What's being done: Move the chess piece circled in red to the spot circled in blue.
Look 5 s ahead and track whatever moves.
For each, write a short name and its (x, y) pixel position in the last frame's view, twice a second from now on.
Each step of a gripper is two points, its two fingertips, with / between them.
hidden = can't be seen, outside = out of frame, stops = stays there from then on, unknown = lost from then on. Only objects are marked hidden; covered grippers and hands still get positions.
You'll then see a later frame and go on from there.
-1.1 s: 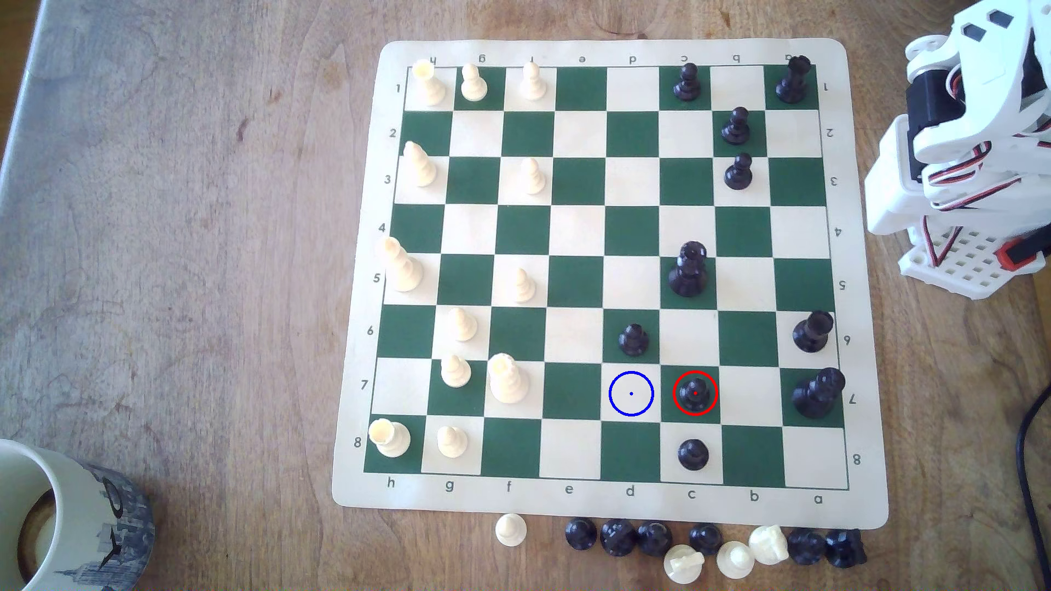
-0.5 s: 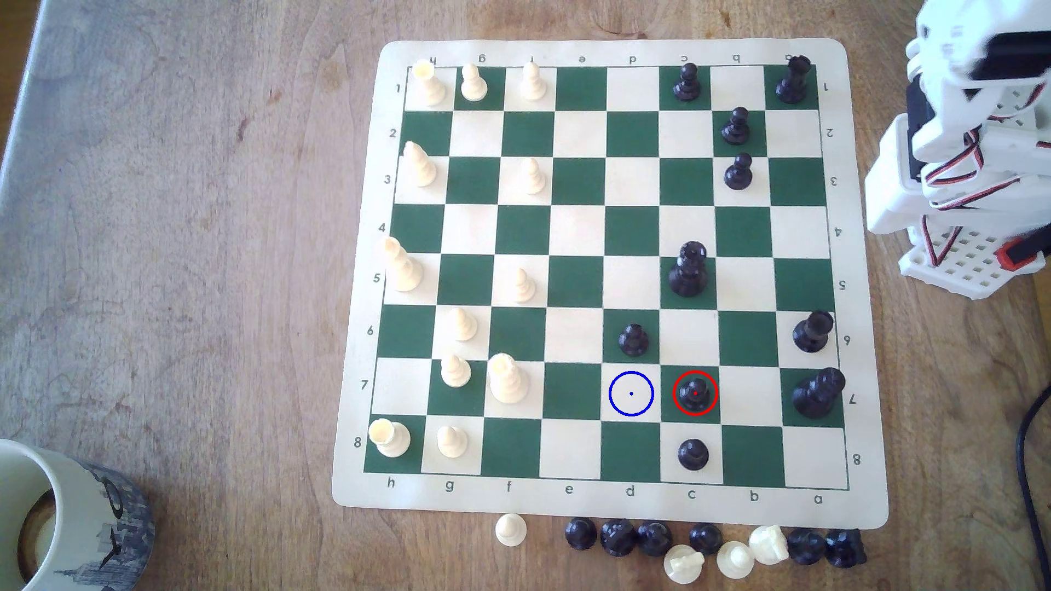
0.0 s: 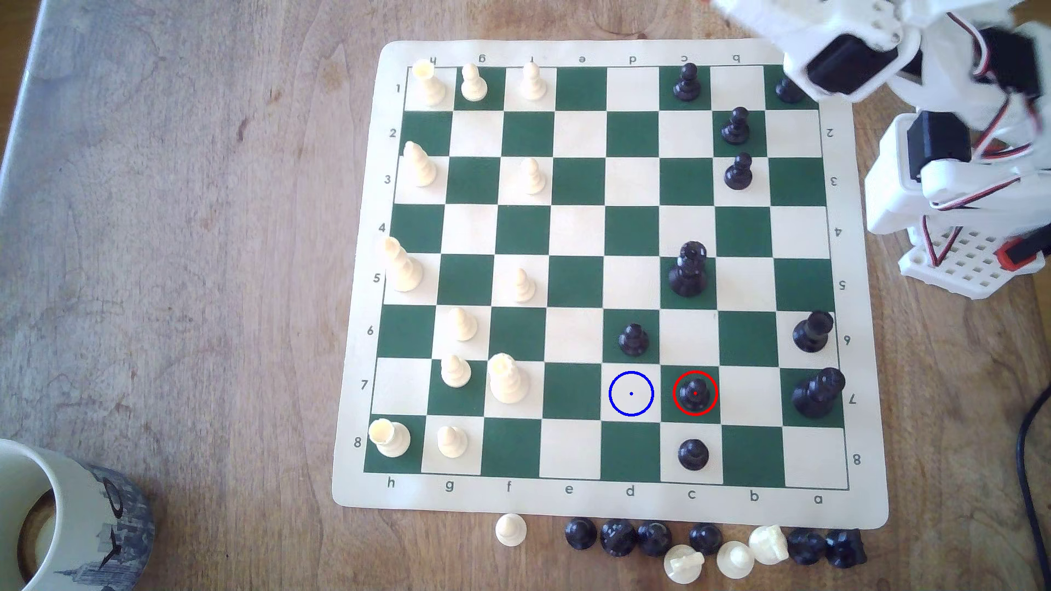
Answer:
black pawn: (695, 392) (695, 392) (695, 392) (695, 392) (695, 392) (694, 393) (690, 393) (669, 392) (630, 396) stops
gripper: outside (712, 225)/(704, 210) (717, 331)/(698, 307) (721, 374)/(705, 356) (707, 394)/(690, 374) (694, 406)/(679, 388) (695, 404)/(688, 395) (667, 415)/(660, 406) (637, 413)/(631, 404) (630, 410)/(623, 401) (640, 403)/(621, 378)

